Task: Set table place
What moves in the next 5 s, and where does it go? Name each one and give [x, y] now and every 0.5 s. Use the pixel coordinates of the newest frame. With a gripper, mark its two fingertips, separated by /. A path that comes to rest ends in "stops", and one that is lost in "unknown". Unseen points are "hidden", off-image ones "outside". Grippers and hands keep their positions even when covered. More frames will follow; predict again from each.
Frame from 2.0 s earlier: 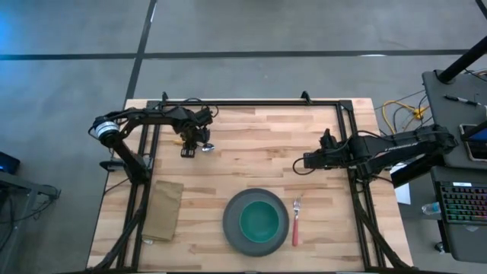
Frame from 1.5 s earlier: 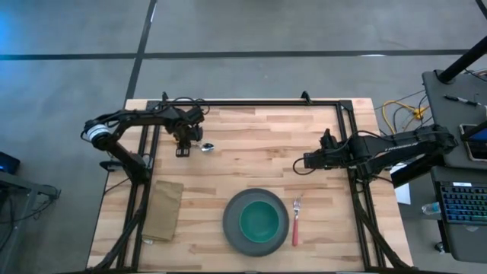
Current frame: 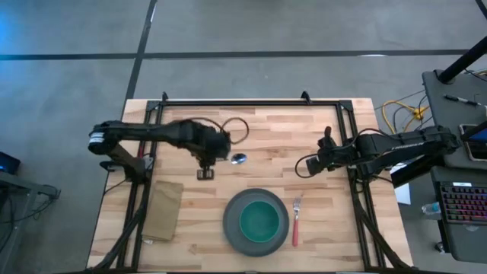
spoon with yellow handle: [223, 158] [238, 200] [246, 218] [248, 218] stops
robot's left gripper: [215, 158]/[215, 159] [230, 204]/[230, 205] [233, 218]/[233, 219] [239, 220]/[239, 221] [242, 220]/[242, 222] [242, 220]/[242, 222] [243, 220]/[242, 222] [243, 220]/[243, 222] [247, 219]/[247, 222] [249, 211]/[249, 213] [252, 207]/[253, 209]
robot's right gripper: [309, 167]/[317, 164] [300, 186]/[302, 185] [282, 209]/[283, 209] [272, 221]/[272, 220] [267, 229]/[267, 229] [266, 232]/[267, 231] [265, 225]/[265, 225] [268, 225]/[268, 225] [269, 226]/[269, 226] [267, 220]/[267, 220] [286, 205]/[286, 205]

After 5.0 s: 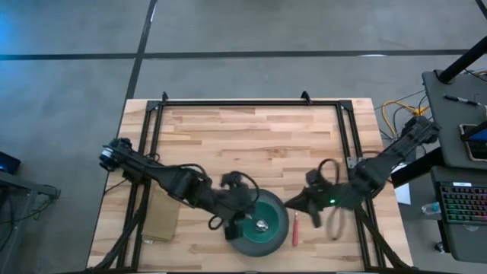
robot's left gripper: [252, 207]/[253, 209] [264, 244]/[262, 247] [248, 185]/[247, 187] [226, 179]/[225, 181] [198, 174]/[197, 176] [193, 176]/[192, 177] stops
robot's right gripper: [286, 205]/[286, 205] [296, 244]/[295, 244] [304, 193]/[304, 193] [316, 183]/[316, 183] [326, 177]/[326, 177] [334, 162]/[334, 162] [318, 174]/[318, 174] [314, 183]/[314, 183] stops

